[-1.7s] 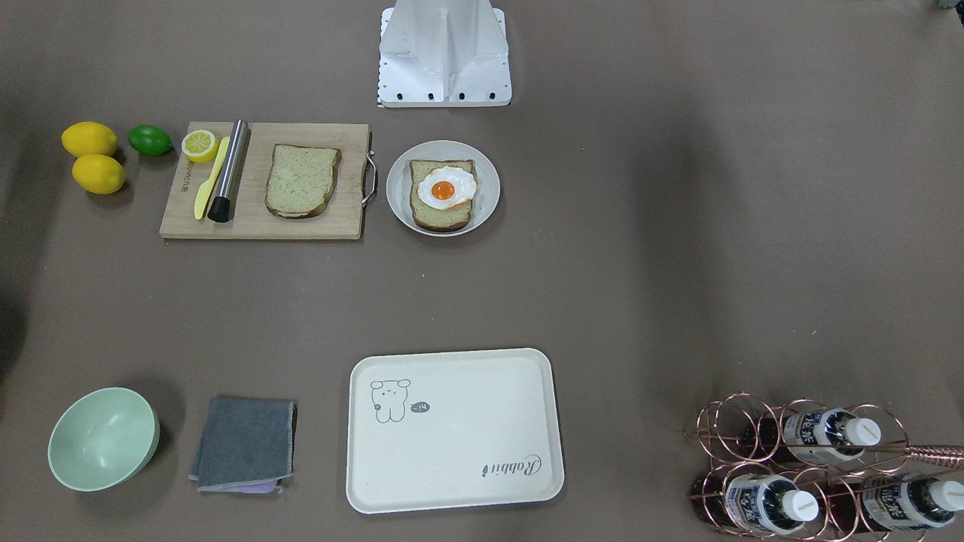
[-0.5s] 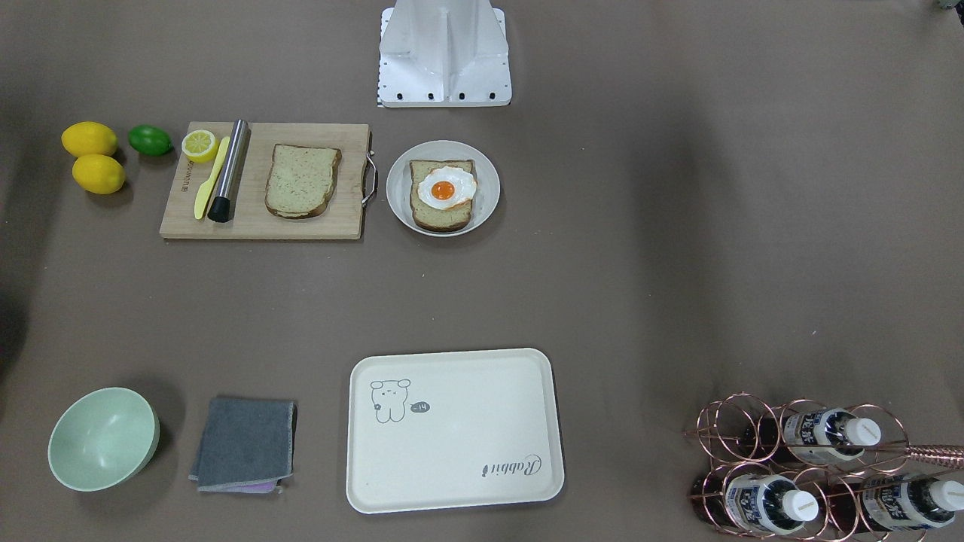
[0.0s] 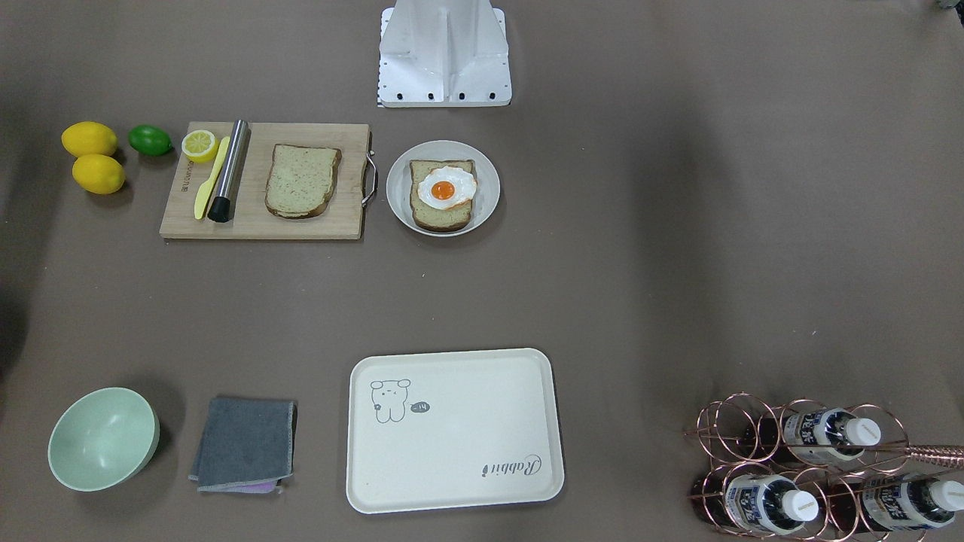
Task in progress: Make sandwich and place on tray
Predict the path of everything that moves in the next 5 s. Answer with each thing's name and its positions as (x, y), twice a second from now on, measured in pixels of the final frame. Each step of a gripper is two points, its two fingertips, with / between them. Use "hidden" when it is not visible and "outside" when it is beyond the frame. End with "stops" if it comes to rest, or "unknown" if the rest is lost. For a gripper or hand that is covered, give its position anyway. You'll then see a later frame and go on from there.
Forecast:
robot's left gripper: outside outside outside outside outside outside outside outside outside/(930, 217) (943, 229)/(890, 218) (882, 233)/(832, 221)
robot's right gripper: outside outside outside outside outside outside outside outside outside outside (164, 227)/(112, 244)

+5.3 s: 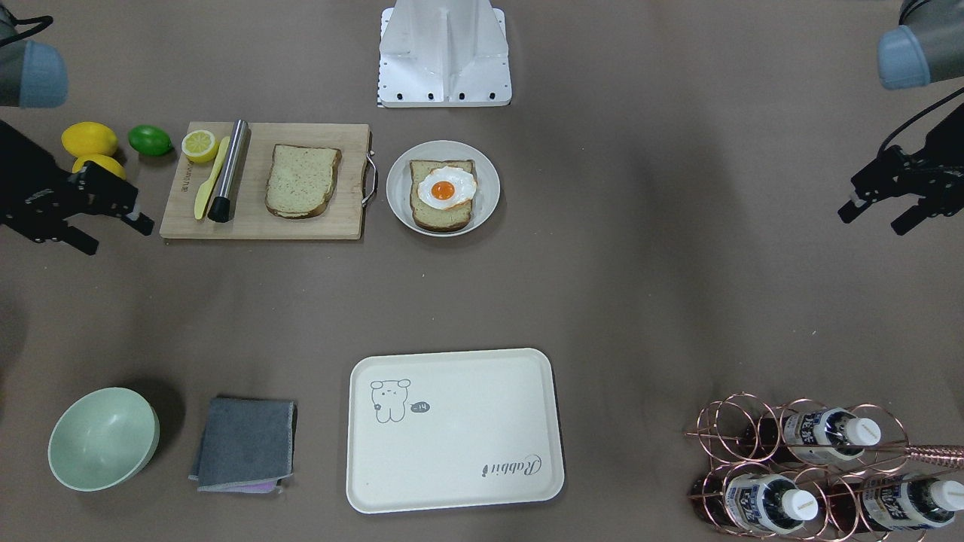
plain bread slice: (303, 181) (303, 181) (303, 181) (303, 181) (303, 181) (303, 181) (303, 181) (308, 179) (315, 178) (348, 172) (383, 166)
robot's left gripper: (827, 240)/(778, 227) (747, 252)/(698, 239) (735, 260)/(685, 247) (735, 264)/(684, 251) (734, 266)/(684, 253) (736, 268)/(685, 255) (736, 268)/(685, 256) (737, 269)/(686, 257) (737, 272)/(686, 260) stops
robot's right gripper: (207, 221)/(156, 239) (247, 212)/(198, 224) (293, 190)/(246, 200) (295, 169)/(254, 178) (292, 169)/(254, 177) (294, 170)/(258, 177) (296, 171)/(263, 177) (283, 176)/(277, 177) (289, 172)/(285, 173) (310, 162)/(308, 164) (378, 162)/(376, 163)

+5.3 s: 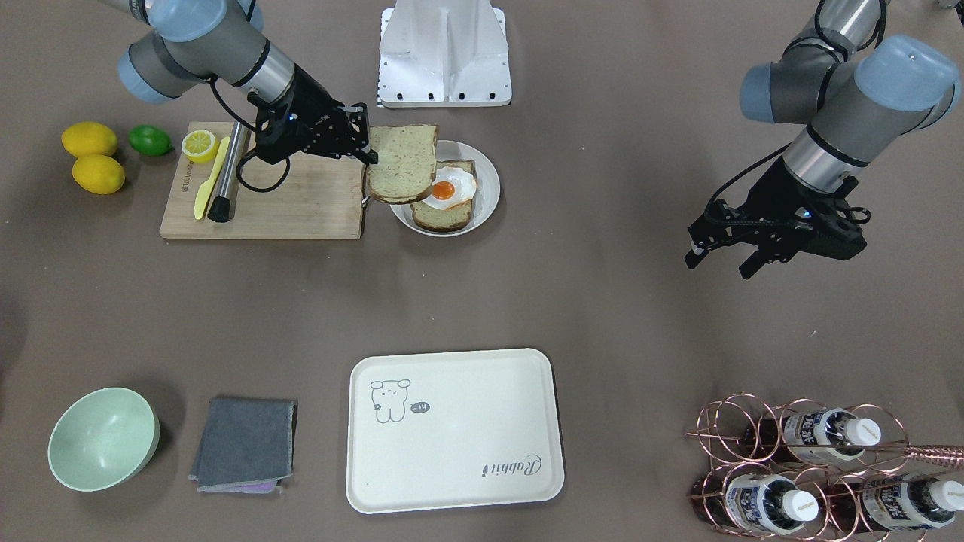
plain bread slice: (401, 163) (435, 176) (444, 180) stops
robot's left gripper: (740, 276)/(690, 266) (741, 276)/(691, 266) (741, 276)/(691, 266) (740, 277)/(690, 267) (734, 277)/(684, 268) (652, 262)/(604, 255) (582, 245)/(543, 238) (537, 223)/(508, 218) (514, 205)/(492, 201) (510, 200)/(491, 197) (507, 194)/(489, 191)
robot's right gripper: (403, 169)/(401, 170) (418, 176)/(416, 177) (419, 179)/(417, 180) (430, 175)/(408, 183) (429, 167)/(384, 182) (368, 193)/(319, 203) (275, 228)/(222, 237) (234, 237)/(182, 246) (224, 241)/(172, 250) stops

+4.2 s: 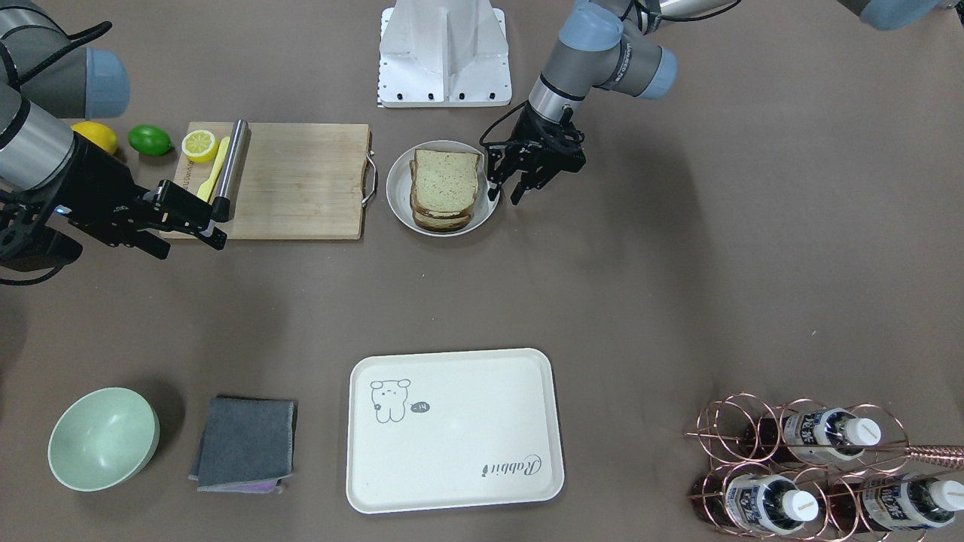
plain bread slice: (446, 182) (446, 182) (446, 182) (445, 181) (439, 174) (444, 189) (443, 262) (442, 335) (444, 378) (449, 398) (453, 417)
round white plate: (443, 188) (443, 188) (443, 188) (442, 187) (438, 180) (444, 195) (442, 268) (441, 341) (443, 384) (448, 405) (453, 423)
bread slice with egg topping: (443, 196) (443, 196) (443, 196) (442, 194) (437, 187) (443, 202) (441, 274) (439, 346) (441, 388) (446, 408) (450, 426)
robot's left gripper: (512, 203)/(491, 199) (510, 199)/(491, 196) (506, 192)/(487, 188) (495, 187)/(492, 186) (490, 179)/(488, 178) (503, 196)/(502, 196) (497, 232)/(495, 233) (487, 301)/(486, 302) (496, 361)/(495, 362) (502, 380)/(501, 381) (499, 376)/(497, 377)

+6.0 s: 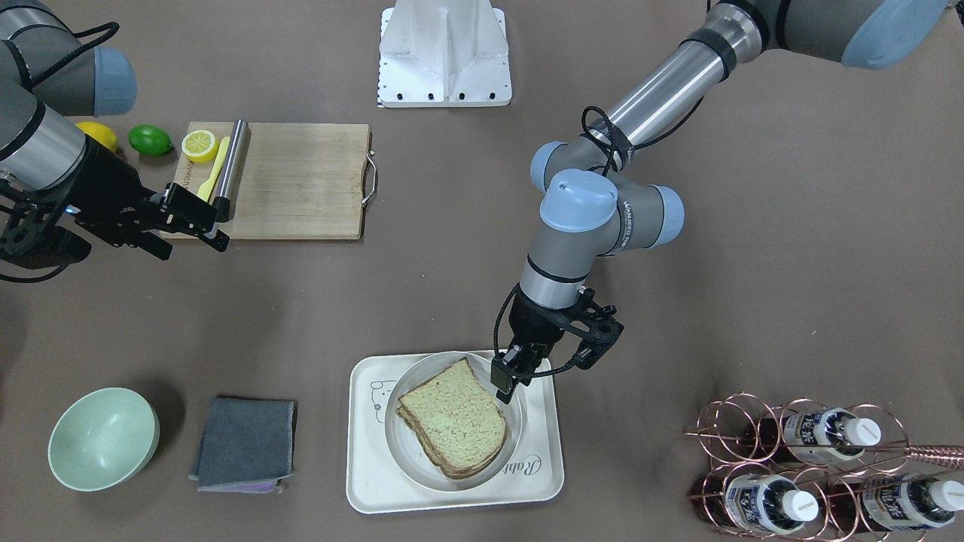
robot's left gripper: (522, 381)/(502, 397) (532, 340)/(497, 365) (578, 272)/(533, 293) (728, 248)/(670, 264) (947, 239)/(875, 247) outside outside stops
robot's right gripper: (225, 243)/(173, 250) (214, 242)/(162, 248) (172, 249)/(120, 254) (30, 256)/outside outside outside outside outside outside outside outside

